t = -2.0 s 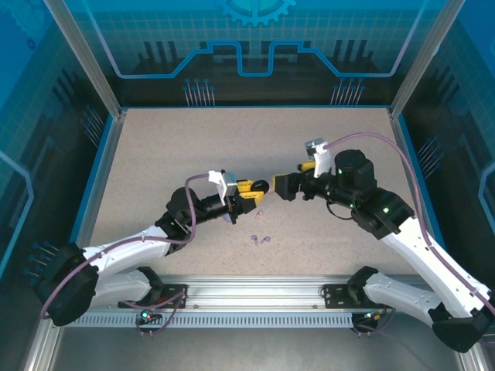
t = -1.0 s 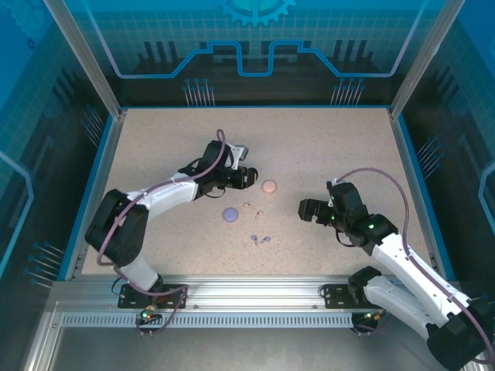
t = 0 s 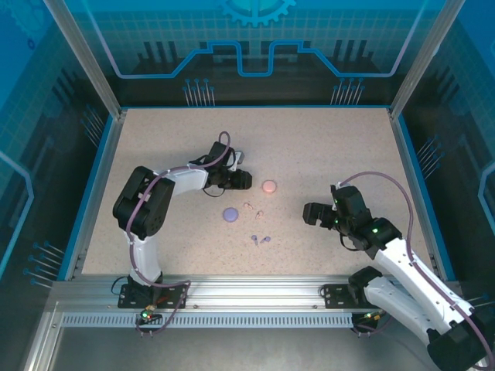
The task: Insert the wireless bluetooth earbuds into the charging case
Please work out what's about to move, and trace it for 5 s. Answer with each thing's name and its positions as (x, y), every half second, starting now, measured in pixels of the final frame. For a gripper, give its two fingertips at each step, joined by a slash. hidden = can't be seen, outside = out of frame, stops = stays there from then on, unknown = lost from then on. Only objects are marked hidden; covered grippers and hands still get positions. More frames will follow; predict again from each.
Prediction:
robot's left gripper: (241, 184)/(249, 184) (229, 182)/(241, 182) (202, 171)/(223, 174) (188, 173)/(212, 177) (188, 176)/(212, 179) stops
robot's right gripper: (309, 209)/(336, 213) (305, 200)/(333, 198) (282, 184)/(301, 166) (275, 197)/(283, 175) (269, 196)/(276, 174) (266, 192)/(275, 171) (268, 192)/(278, 172) (268, 186)/(280, 167) (268, 179)/(284, 161) (268, 185)/(279, 166) (266, 190)/(272, 169)

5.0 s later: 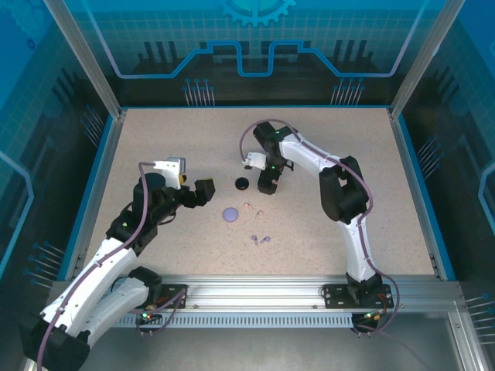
robot's left gripper: (186, 177)/(211, 180) (186, 177)/(211, 180) (186, 178)/(211, 181) (186, 178)/(211, 181) (187, 182)/(211, 184) (205, 190)/(222, 185) (231, 189)/(240, 183) (250, 194)/(258, 189) (256, 192)/(261, 189) (259, 193)/(263, 191) (259, 194)/(263, 193)
robot's right gripper: (266, 190)/(272, 169) (268, 193)/(272, 174) (273, 193)/(276, 177) (273, 193)/(276, 179) (273, 190)/(275, 180) (273, 192)/(277, 182) (267, 193)/(272, 182) (260, 196)/(265, 185) (259, 197)/(263, 186) stops

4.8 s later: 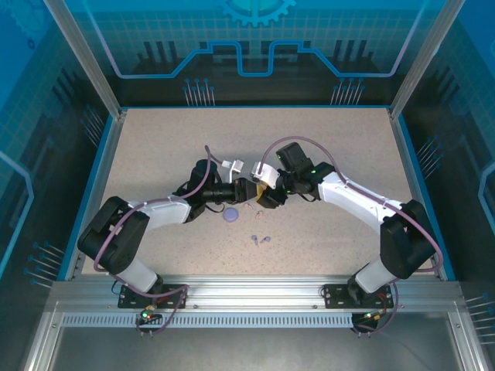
pink charging case: (262, 187) (255, 180) (248, 174) (247, 174) (248, 176) stops
robot's left gripper: (259, 193)/(262, 192) (257, 187)/(260, 187) (245, 172)/(247, 176) (245, 173)/(247, 178) (246, 174)/(248, 179) (246, 173)/(249, 184) (248, 174)/(251, 186) (250, 178)/(251, 184) stops
robot's right gripper: (259, 199)/(263, 187) (266, 196)/(275, 173) (275, 201)/(279, 179) (263, 188)/(259, 166) (255, 184)/(252, 171) (253, 180)/(252, 174) (253, 180)/(252, 174) (252, 181)/(251, 175) (256, 186)/(255, 165) (253, 181)/(255, 159) (251, 174)/(254, 153)

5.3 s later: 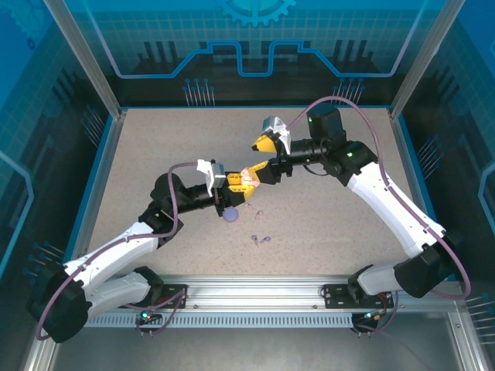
pink charging case: (250, 179) (243, 181) (233, 183) (229, 184) (227, 185) (227, 185) (227, 184) (230, 183) (236, 182) stops
robot's left gripper: (252, 182)/(253, 187) (244, 185)/(246, 190) (235, 185)/(237, 191) (231, 187)/(233, 193) (229, 188)/(232, 194) (229, 188)/(231, 193) (228, 187)/(231, 193) (229, 187)/(232, 193) (238, 185)/(240, 189) (242, 183)/(244, 188) (242, 183)/(244, 188)
robot's right gripper: (250, 170)/(253, 149) (268, 167)/(279, 149) (266, 200)/(280, 197) (244, 203)/(256, 199) (241, 207)/(251, 203) (242, 208)/(250, 204) (244, 207)/(249, 204) (249, 195)/(254, 192) (259, 170)/(264, 167) (240, 176)/(244, 172) (233, 177)/(237, 173)

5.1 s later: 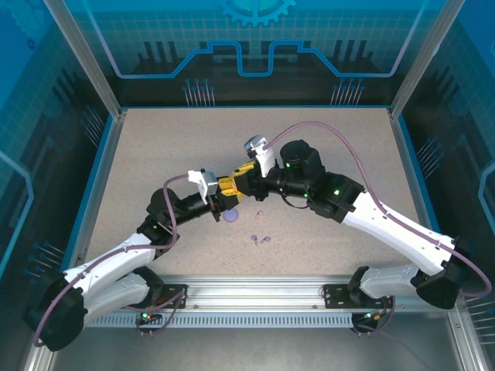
pink charging case: (239, 179) (239, 179) (239, 179) (235, 180) (231, 181) stops
pink earbud: hidden hidden (235, 183) (231, 184) (227, 184) stops
robot's left gripper: (242, 183)/(244, 188) (242, 183)/(244, 188) (242, 183)/(244, 188) (235, 184)/(237, 189) stops
robot's right gripper: (233, 177)/(237, 173) (234, 180)/(239, 175) (237, 178)/(248, 166) (275, 177)/(292, 174) (257, 210)/(275, 206) (254, 215)/(271, 209) (257, 218)/(273, 210) (255, 216)/(271, 209) (253, 216)/(269, 209) (256, 218)/(271, 211) (257, 219)/(272, 212)

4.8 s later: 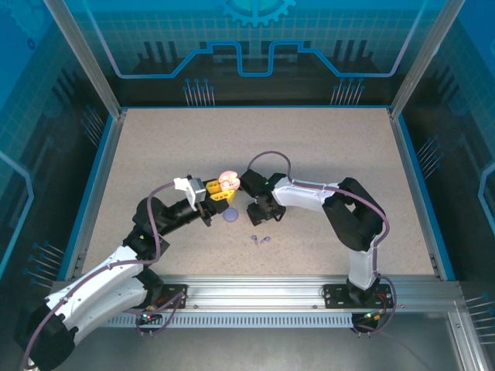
pink charging case: (229, 182) (229, 182) (229, 182) (229, 182) (229, 182) (232, 181) (239, 179) (242, 177) stops
pink earbud: (225, 185) (225, 185) (225, 185) (225, 185) (226, 185) (229, 184) (236, 182) (239, 180) stops
robot's left gripper: (231, 185)/(234, 190) (231, 185)/(234, 190) (231, 185)/(234, 190) (231, 185)/(233, 190) (231, 186)/(233, 191) (234, 185)/(237, 190) (240, 184)/(243, 188) (243, 181)/(246, 186) stops
robot's right gripper: (258, 219)/(273, 212) (256, 215)/(269, 210) (256, 214)/(265, 211) (258, 214)/(264, 212) (257, 212)/(262, 211) (262, 186)/(267, 185) (266, 167)/(271, 166) (255, 169)/(261, 167) (249, 169)/(255, 167) stops

